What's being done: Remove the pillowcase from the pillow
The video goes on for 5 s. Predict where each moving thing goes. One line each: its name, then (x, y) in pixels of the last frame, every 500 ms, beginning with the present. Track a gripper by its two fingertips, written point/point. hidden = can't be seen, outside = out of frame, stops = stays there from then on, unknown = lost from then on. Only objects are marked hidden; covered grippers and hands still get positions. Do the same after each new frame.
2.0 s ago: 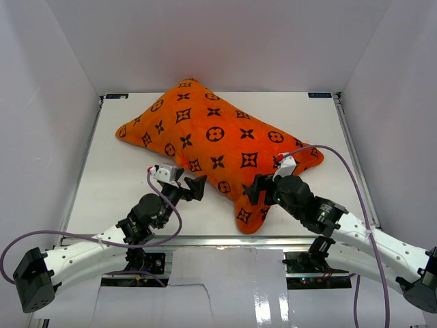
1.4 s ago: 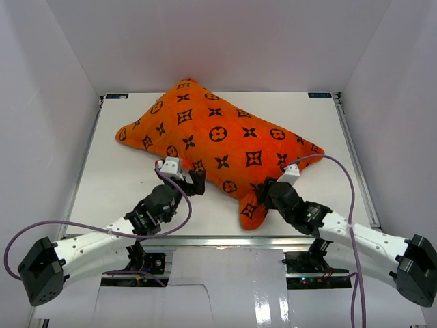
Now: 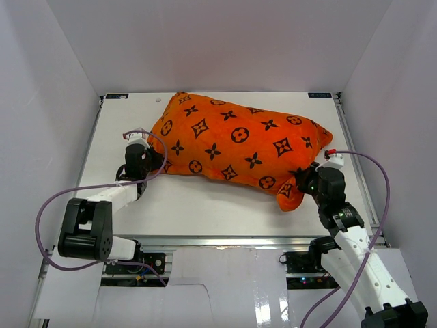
orange patterned pillowcase: (239, 144) (237, 152) (224, 162) (224, 153) (229, 141) (230, 115) (229, 127) (229, 126) (229, 126) (229, 126) (236, 127)
robot's left gripper: (160, 155)/(160, 155) (153, 142)/(153, 142) (144, 117)/(144, 117) (154, 119)/(171, 110) (130, 114)/(152, 105) (157, 160)/(174, 153) (162, 153)/(178, 147) (201, 156)/(202, 156) (211, 157)/(228, 158) (165, 151)/(182, 147) (210, 163)/(210, 163)
robot's right gripper: (297, 173)/(298, 174) (306, 165)/(306, 165) (326, 132)/(327, 132) (292, 116)/(313, 121) (294, 105)/(318, 108) (280, 139)/(299, 139) (266, 174)/(281, 173) (266, 175)/(281, 172) (268, 177)/(283, 173) (270, 176)/(286, 172) (272, 177)/(289, 172)

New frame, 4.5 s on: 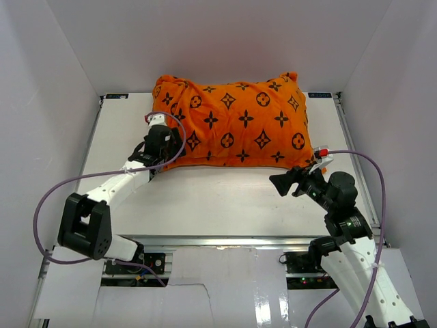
orange patterned pillowcase: (229, 126) (236, 126) (253, 142) stops
robot's left gripper: (164, 151)/(182, 147) (203, 161)/(203, 161) (258, 190)/(275, 199) (211, 188)/(231, 193) (198, 186)/(218, 187) (195, 178)/(195, 178) (201, 164)/(218, 163) (235, 164)/(236, 164) (224, 166)/(228, 166) (219, 171)/(235, 171) (225, 169)/(225, 169)
robot's right gripper: (270, 176)/(286, 171) (272, 177)/(288, 172) (274, 173)/(291, 168) (265, 162)/(280, 158) (245, 172)/(260, 164) (253, 167)/(262, 163) (251, 167)/(253, 166) (247, 168)/(247, 168) (243, 166)/(243, 166) (250, 165)/(250, 165) (254, 163)/(254, 163)

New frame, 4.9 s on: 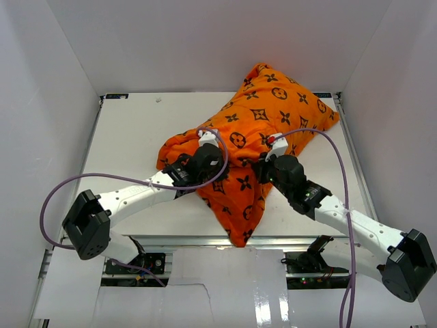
orange patterned pillowcase: (252, 142) (252, 141) (253, 142) (252, 142) (251, 142) (242, 148) (242, 148) (242, 148) (242, 145) (232, 141) (231, 140)
white pillow: hidden (253, 137) (254, 138) (253, 138) (253, 139) (243, 144) (243, 144) (243, 144) (243, 141) (236, 135) (235, 133)
robot's left gripper: (226, 169)/(226, 169) (209, 179)/(209, 179) (190, 182)/(207, 178) (214, 171)/(236, 167) (214, 176)/(214, 176) (204, 199)/(204, 199) (206, 198)/(206, 198) (205, 198)/(205, 198) (200, 196)/(200, 196) (199, 195)/(199, 195) (208, 194)/(208, 194)
robot's right gripper: (253, 164)/(253, 164) (268, 146)/(268, 146) (263, 155)/(263, 155) (257, 159)/(257, 159) (259, 159)/(259, 159) (254, 164)/(254, 164) (236, 165)/(243, 158) (214, 187)/(228, 175) (214, 171)/(214, 171) (213, 147)/(213, 147) (209, 144)/(209, 144)

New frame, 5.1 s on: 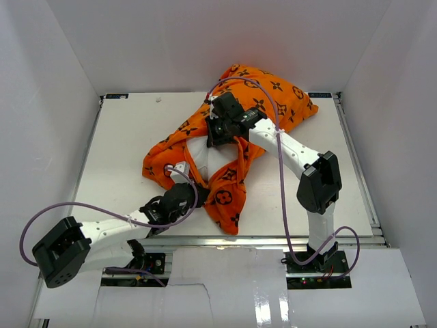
white pillow: (236, 133) (237, 133) (238, 133) (238, 137) (239, 140) (239, 141) (239, 141) (238, 141) (235, 138) (236, 135) (236, 134)
robot's left gripper: (210, 193)/(210, 193) (222, 191)/(222, 191) (224, 197)/(224, 197) (223, 195)/(223, 195) (224, 212)/(224, 212) (222, 212)/(222, 212) (223, 212)/(223, 212) (221, 213)/(221, 213) (221, 204)/(221, 204) (230, 200)/(230, 200) (224, 200)/(224, 200)
robot's right gripper: (208, 144)/(208, 144) (209, 143)/(209, 143) (214, 143)/(214, 143) (221, 131)/(221, 131) (217, 121)/(220, 120) (239, 174)/(251, 165) (230, 207)/(246, 194) (238, 191)/(239, 191) (222, 172)/(222, 172) (222, 170)/(223, 170) (222, 165)/(222, 165)

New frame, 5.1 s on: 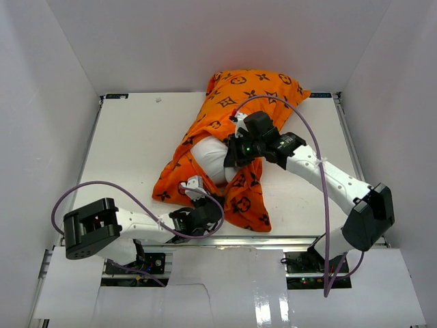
orange patterned pillowcase: (231, 146) (229, 143) (232, 138) (238, 145) (240, 147) (241, 148) (242, 142) (240, 137) (244, 146) (234, 140) (230, 135)
white pillow: (236, 134) (234, 131) (236, 127) (242, 135) (244, 138) (245, 139) (248, 134) (248, 133) (244, 140) (233, 135) (230, 134)
robot's left gripper: (223, 200)/(223, 200) (222, 195)/(222, 195) (236, 200)/(236, 200) (205, 208)/(219, 205) (195, 206)/(213, 202) (207, 195)/(207, 195) (186, 175)/(186, 175) (172, 154)/(172, 154) (168, 157)/(181, 150) (178, 167)/(188, 160) (183, 173)/(191, 161)
robot's right gripper: (223, 163)/(224, 163) (229, 153)/(230, 153) (223, 137)/(223, 137) (248, 164)/(248, 164) (252, 166)/(253, 166) (253, 169)/(253, 169) (272, 167)/(272, 167) (286, 166)/(286, 166) (262, 166)/(262, 166) (233, 154)/(233, 154) (217, 167)/(223, 166)

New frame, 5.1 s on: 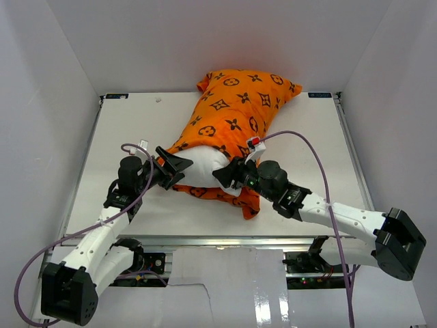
orange patterned pillowcase: (230, 135) (231, 136) (232, 136) (232, 137) (231, 140) (229, 146) (228, 151) (228, 157) (233, 152) stops
white pillow: (230, 135) (231, 136) (232, 136) (231, 138) (229, 142) (227, 147) (223, 153) (220, 159) (226, 154) (229, 152) (231, 151)
robot's left gripper: (184, 174)/(192, 162) (196, 182)/(205, 169) (208, 174)/(208, 174) (202, 177)/(202, 177) (196, 185)/(196, 185) (192, 188)/(192, 188) (177, 179)/(177, 179) (173, 179)/(173, 179) (176, 176)/(176, 176) (182, 174)/(182, 174) (186, 171)/(186, 171)
robot's right gripper: (213, 171)/(222, 169) (211, 177)/(225, 171) (210, 189)/(224, 182) (215, 166)/(231, 154) (175, 152)/(187, 137) (184, 148)/(185, 148) (211, 117)/(211, 117) (212, 114)/(230, 111) (237, 130)/(257, 120) (222, 219)/(233, 202) (230, 211)/(238, 205)

